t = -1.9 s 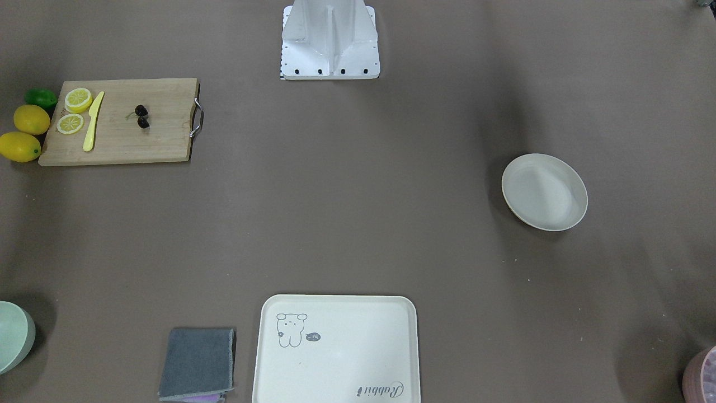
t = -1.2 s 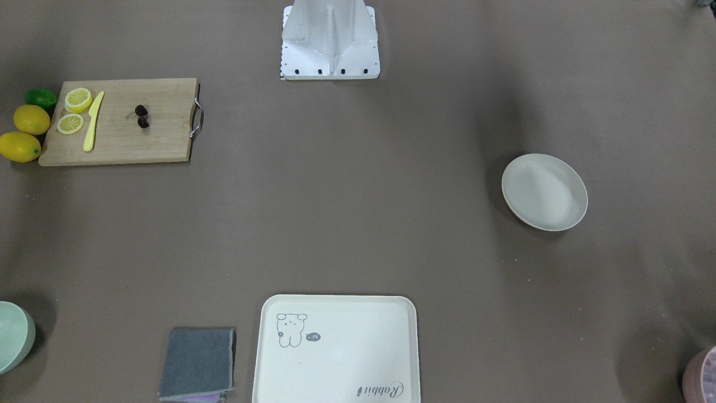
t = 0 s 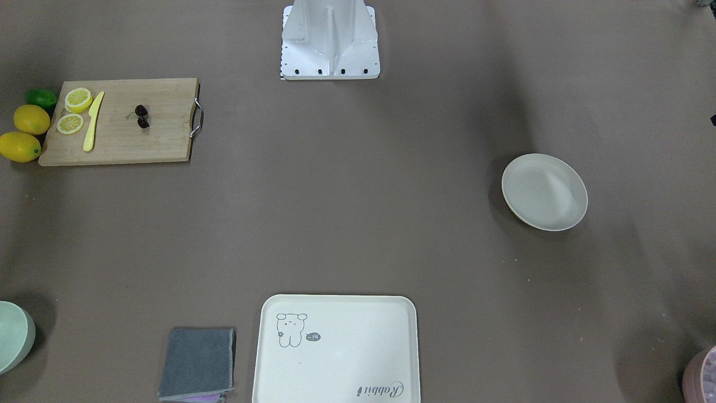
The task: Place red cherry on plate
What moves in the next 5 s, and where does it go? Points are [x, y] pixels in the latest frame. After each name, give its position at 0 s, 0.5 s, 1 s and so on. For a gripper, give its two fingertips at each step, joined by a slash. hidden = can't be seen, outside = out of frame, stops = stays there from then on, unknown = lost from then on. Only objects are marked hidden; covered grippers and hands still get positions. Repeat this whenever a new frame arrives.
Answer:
round cream plate: [544, 193] [544, 193] [544, 193] [543, 190] [543, 187] [532, 182] [504, 175] [456, 167] [398, 157] [340, 148] [327, 155]
robot's left gripper: [713, 145]/[679, 136] [640, 178]/[610, 173] [609, 184]/[583, 180] [591, 187]/[567, 184] [577, 190]/[567, 189] [573, 183]/[572, 182] [554, 175]/[552, 175] [485, 164]/[483, 164] [396, 147]/[394, 147] [363, 144]/[361, 144] [360, 163]/[358, 163]

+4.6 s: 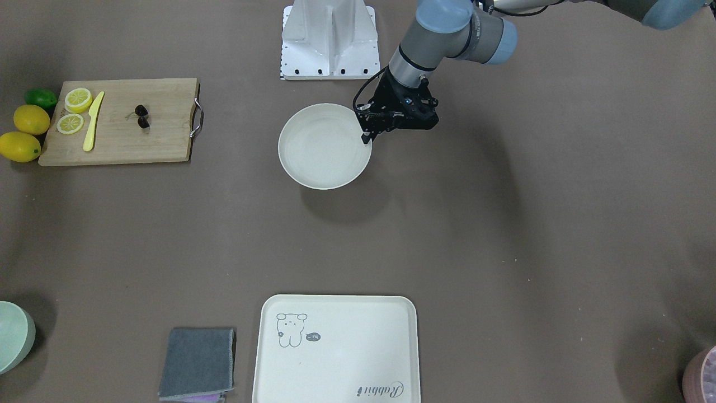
round cream plate: [324, 146] [328, 158] [331, 171] [333, 176] stops
robot's left gripper: [360, 148]/[359, 148] [361, 166]/[360, 165] [367, 173]/[366, 173] [377, 181]/[368, 179] [402, 186]/[370, 180] [504, 187]/[474, 180] [636, 159]/[609, 148] [701, 143]/[675, 132] outside outside outside

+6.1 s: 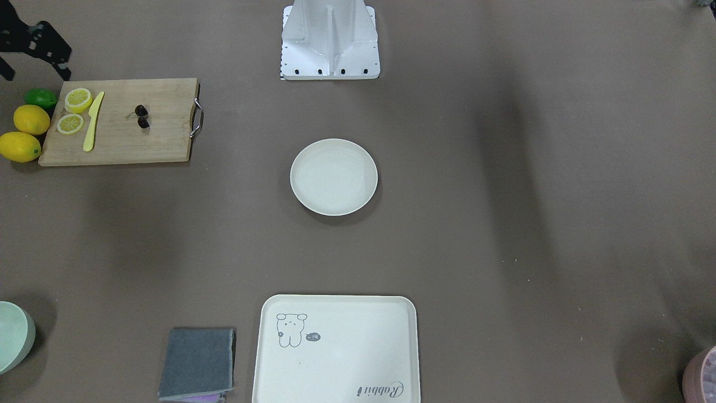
pair of dark red cherries: [141, 116] [141, 116] [141, 116] [141, 116] [140, 117] [138, 117] [132, 111] [126, 103] [119, 95] [136, 96] [167, 103]
robot's right gripper: [65, 78]/[15, 78] [130, 107]/[86, 106] [147, 127]/[107, 126] [151, 121]/[113, 121] [153, 119]/[119, 118] [147, 121]/[133, 120] [147, 118]/[139, 118] [141, 111]/[134, 111] [117, 91]/[110, 90] [124, 81]/[115, 81] [190, 108]/[181, 108]

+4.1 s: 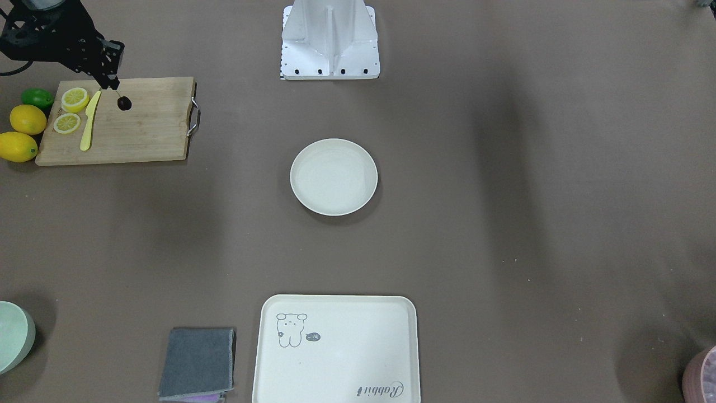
pair of dark red cherries: [119, 94] [139, 97] [176, 106] [261, 134] [346, 162] [353, 174] [348, 174] [342, 174] stops
robot's right gripper: [115, 89]/[108, 88] [127, 82]/[118, 81] [201, 112]/[192, 111] [309, 127]/[301, 127] [353, 162]/[346, 162] [357, 175]/[350, 175] [345, 179]/[339, 180] [346, 176]/[339, 176] [363, 167]/[329, 170] [315, 172]/[272, 177] [174, 200]/[123, 211]

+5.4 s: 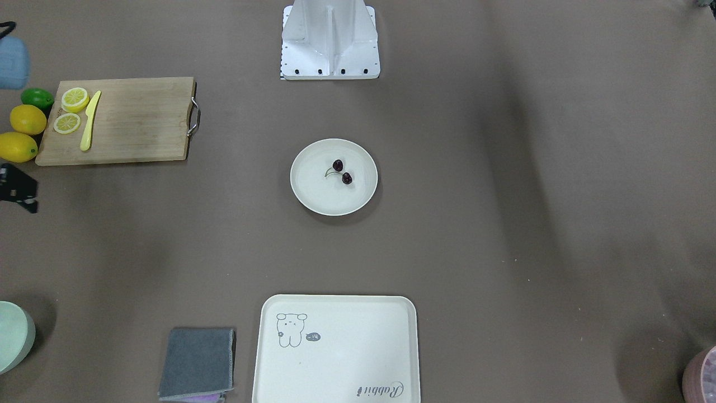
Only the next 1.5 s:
robot's right gripper: [36, 210]/outside outside outside outside

